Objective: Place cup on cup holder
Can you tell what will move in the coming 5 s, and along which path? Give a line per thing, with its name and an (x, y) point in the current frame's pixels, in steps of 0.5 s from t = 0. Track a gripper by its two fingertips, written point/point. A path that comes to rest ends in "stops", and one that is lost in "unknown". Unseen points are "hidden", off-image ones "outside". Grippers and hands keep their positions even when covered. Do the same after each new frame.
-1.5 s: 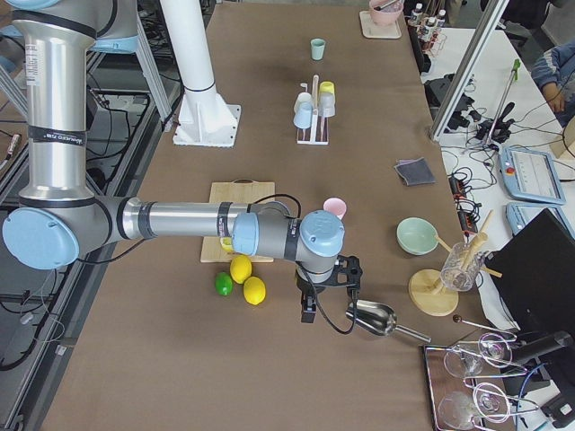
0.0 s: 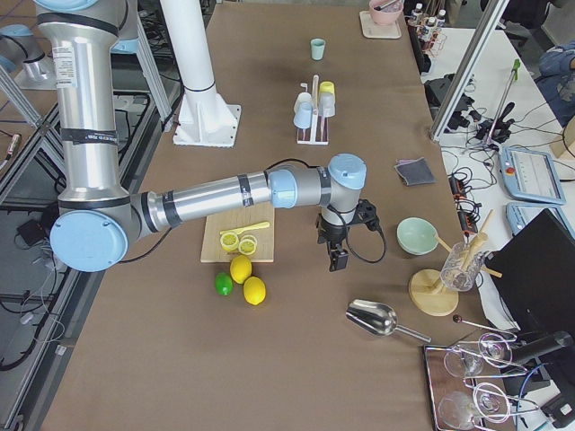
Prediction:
robot's left gripper: outside outside outside outside outside outside outside/(342, 5) (345, 11)/(342, 20) (341, 16)/(339, 26) (337, 25)/(334, 34) (332, 33)/(329, 41)
robot's right gripper: (322, 244)/(333, 269) (328, 223)/(344, 243) (328, 207)/(346, 224) (340, 191)/(359, 207) (340, 180)/(359, 194) (334, 178)/(356, 189) (326, 184)/(349, 193) (324, 188)/(347, 195) (322, 193)/(345, 199) (321, 195)/(344, 201) (321, 198)/(344, 203)

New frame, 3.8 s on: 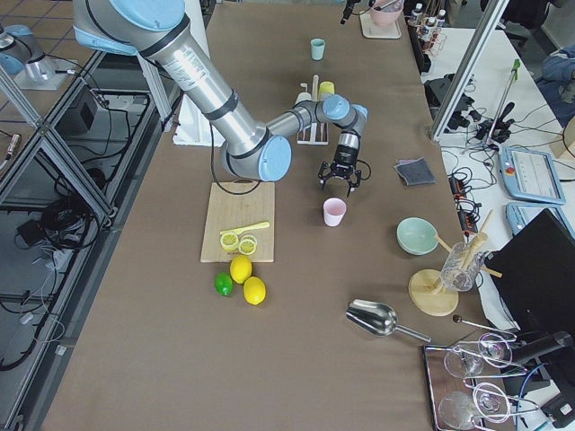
robot's left gripper: (343, 15)/(341, 24) (339, 21)/(336, 30) (333, 31)/(330, 40) (333, 35)/(330, 44) (334, 40)/(332, 48) (330, 46)/(328, 54) (326, 49)/(322, 56) (323, 47)/(318, 54) (322, 49)/(317, 56) stops
robot's right gripper: (323, 192)/(346, 198) (321, 195)/(344, 200) (322, 197)/(345, 202) (320, 201)/(343, 206) (321, 204)/(344, 209) (323, 208)/(347, 213) (323, 211)/(347, 216) (322, 215)/(346, 219) (322, 217)/(346, 222) (323, 220)/(347, 225) (322, 222)/(346, 227)

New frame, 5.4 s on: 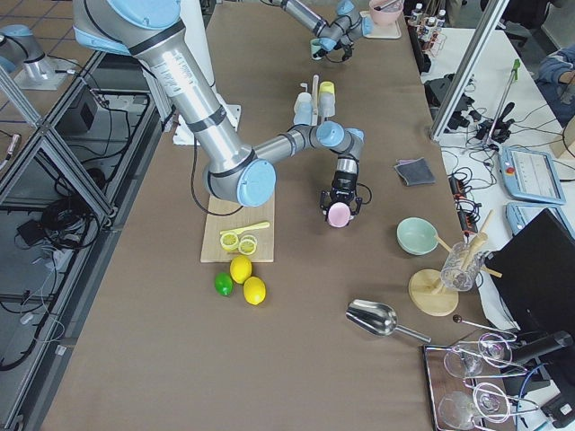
pink cup: (339, 215) (344, 209) (349, 204) (353, 196) (358, 187) (362, 178) (366, 175) (369, 172) (372, 166) (376, 158) (379, 149)
mint green cup: (317, 49) (317, 49) (316, 49) (320, 41) (323, 32) (327, 24) (330, 26) (332, 28) (334, 30) (337, 35) (340, 39)
robot's left gripper: (318, 49)/(312, 56) (317, 49)/(312, 57) (316, 50)/(311, 57) (314, 48)/(310, 54) (318, 38)/(313, 42) (326, 26)/(321, 32) (329, 23)/(325, 29) (330, 25)/(326, 32) (338, 32)/(333, 38) (344, 46)/(337, 51) (347, 46)/(340, 50)
robot's right gripper: (326, 223)/(345, 226) (330, 220)/(349, 224) (336, 211)/(355, 215) (341, 212)/(362, 217) (345, 193)/(365, 198) (348, 180)/(367, 181) (350, 174)/(369, 175) (357, 172)/(376, 171) (359, 170)/(378, 169) (360, 165)/(380, 165) (366, 151)/(386, 152)

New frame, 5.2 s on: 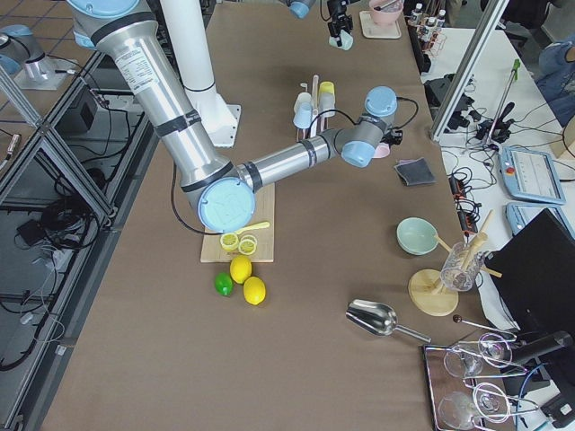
pink cup: (380, 146) (382, 123) (384, 101) (382, 91) (371, 85) (356, 80) (345, 79) (344, 85) (342, 91) hidden hidden
mint green cup: (341, 40) (332, 43) (322, 46) (310, 49) (307, 55) (308, 61) (308, 66) (307, 69) (306, 72) stops
robot's left gripper: (349, 43)/(341, 47) (347, 39)/(337, 40) (333, 48)/(322, 49) (321, 48)/(309, 52) (317, 54)/(306, 60) (319, 58)/(309, 64) (319, 63)/(309, 69) (320, 67)/(309, 73) (317, 69)/(307, 75) stops
robot's right gripper: (368, 144)/(388, 145) (374, 121)/(393, 123) (375, 100)/(394, 105) (374, 91)/(393, 96) (360, 77)/(377, 83) (344, 71)/(361, 78) (340, 74)/(357, 82) (339, 85)/(354, 92) (337, 88)/(352, 94) stops

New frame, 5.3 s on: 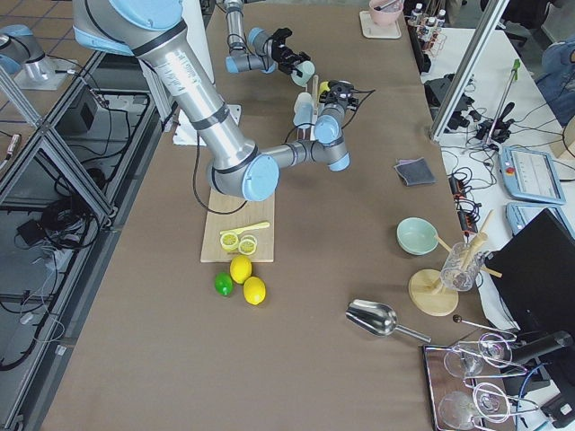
mint green cup: (303, 73) (303, 74) (304, 76) (304, 76) (304, 77) (304, 80) (303, 86) stops
robot's left gripper: (314, 70)/(303, 76) (314, 70)/(304, 76) (314, 73)/(304, 79) (315, 73)/(305, 80) (315, 73)/(305, 80) (315, 75)/(305, 82) (316, 73)/(303, 82) (318, 69)/(304, 78) (324, 55)/(310, 64) (338, 44)/(324, 56) (362, 32)/(349, 47)
robot's right gripper: (335, 90)/(351, 94) (327, 89)/(344, 92) (325, 88)/(341, 91) (325, 89)/(341, 92) (323, 91)/(339, 94) (323, 94)/(339, 97) (323, 94)/(339, 96) (324, 93)/(340, 96) (321, 94)/(342, 98) (326, 95)/(347, 99) (339, 99)/(359, 105)

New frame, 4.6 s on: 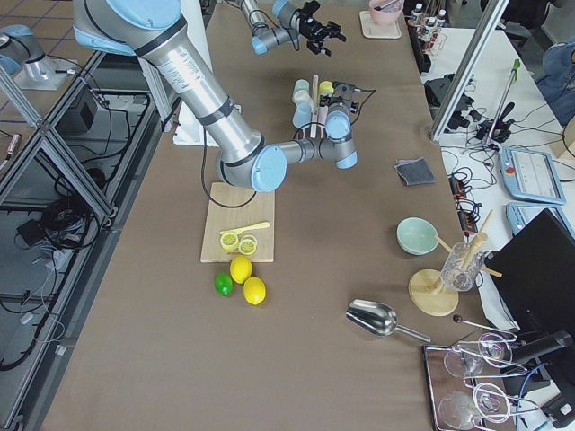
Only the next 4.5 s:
robot's left gripper: (346, 41)/(333, 55) (363, 31)/(351, 46) (361, 22)/(351, 38) (357, 8)/(349, 22) (342, 2)/(338, 13) outside/(327, 5) outside/(325, 3) outside/(329, 1) stops
robot's right gripper: (329, 96)/(350, 100) (341, 99)/(362, 106) (353, 108)/(371, 120) (358, 124)/(372, 140) (354, 154)/(365, 170) (338, 182)/(347, 199) (321, 219)/(328, 241) (304, 260)/(307, 288) (296, 283)/(294, 313) (292, 290)/(290, 321)

